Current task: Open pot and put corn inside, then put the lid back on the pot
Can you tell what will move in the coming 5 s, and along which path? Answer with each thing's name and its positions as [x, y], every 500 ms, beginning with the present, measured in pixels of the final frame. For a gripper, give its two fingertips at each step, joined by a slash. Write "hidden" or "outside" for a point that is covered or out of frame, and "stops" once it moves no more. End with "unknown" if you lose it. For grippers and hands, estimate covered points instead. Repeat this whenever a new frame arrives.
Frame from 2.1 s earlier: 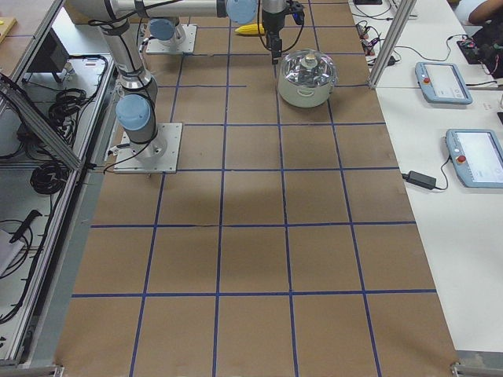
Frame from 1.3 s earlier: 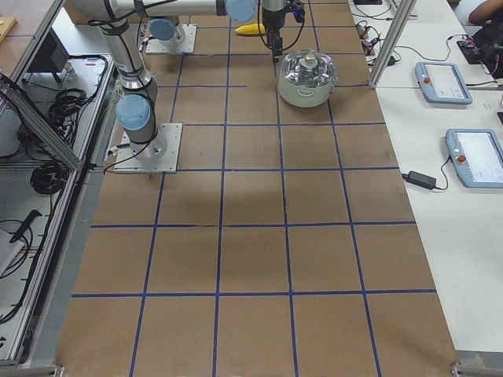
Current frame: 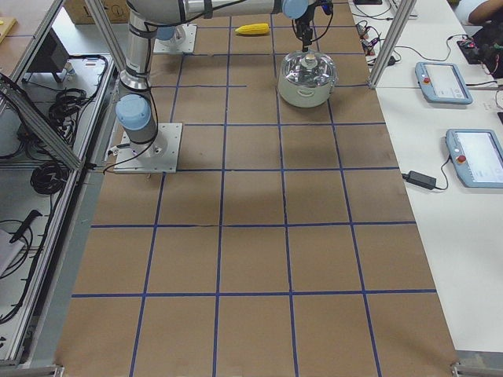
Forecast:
glass pot lid: [309, 67] [309, 67] [309, 67] [309, 67] [309, 67] [309, 67] [309, 67] [309, 67] [310, 60] [312, 55] [321, 59]
robot's right gripper: [299, 38]/[305, 51] [305, 46]/[311, 59] [305, 47]/[312, 60] [306, 51]/[310, 64] [307, 53]/[310, 66] [309, 54]/[313, 67] [310, 55]/[313, 68] [311, 59]/[313, 66] [311, 58]/[313, 65] [314, 41]/[316, 48] [318, 30]/[322, 37]

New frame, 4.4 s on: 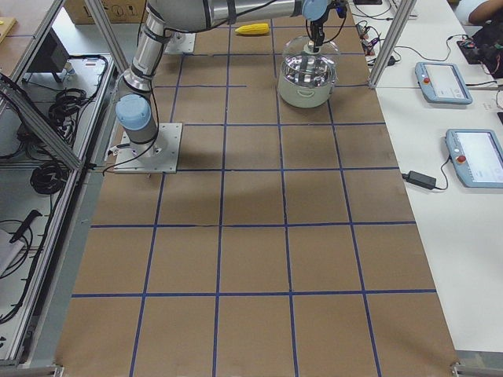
glass pot lid: [311, 54] [319, 58] [328, 62] [332, 70] [335, 78] [338, 87] stops
yellow corn cob: [252, 30] [252, 30] [252, 30] hidden hidden hidden hidden hidden hidden [309, 54] [308, 64]
robot's left gripper: outside outside outside/[262, 6] [260, 16]/[261, 25] [258, 23]/[259, 29] [264, 20]/[265, 24] [280, 12]/[281, 15] [300, 21]/[301, 24] [317, 38]/[317, 41] [319, 49]/[319, 52] [318, 47]/[319, 55]
robot's right gripper: [314, 45]/[316, 53] [317, 30]/[321, 37] [326, 43]/[330, 52] [338, 67]/[340, 77] [339, 75]/[341, 85] stops

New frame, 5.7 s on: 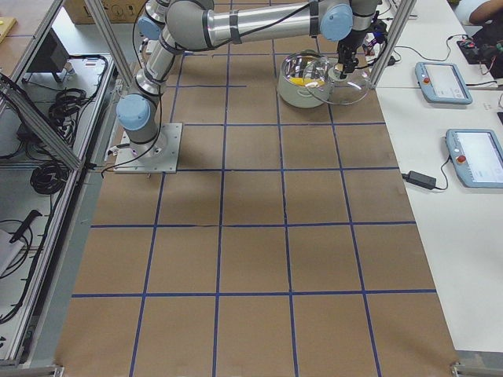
glass pot lid: [336, 80] [324, 75] [312, 70] [301, 66] [303, 68] stops
robot's left gripper: [316, 24]/[317, 35] outside/[297, 4] outside outside stops
robot's right gripper: [340, 69]/[343, 78] [326, 53]/[329, 61] [310, 53]/[312, 60] [304, 56]/[306, 63] [304, 58]/[306, 66] [305, 59]/[307, 66] [306, 58]/[308, 65] stops

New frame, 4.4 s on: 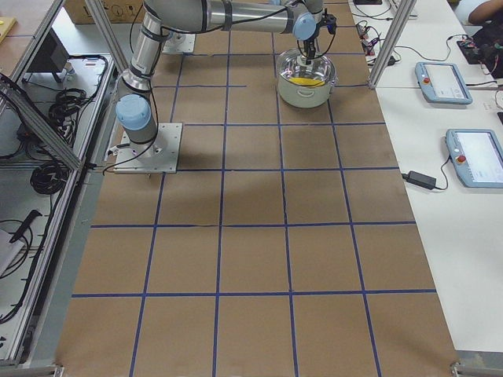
robot's right gripper: [307, 56]/[309, 63] [309, 56]/[311, 63] [310, 56]/[312, 63] [310, 58]/[312, 65] [312, 57]/[314, 64] [314, 57]/[316, 64] [313, 54]/[316, 65] [314, 48]/[319, 62] [306, 46]/[312, 62] [280, 42]/[284, 59] [271, 43]/[275, 58]

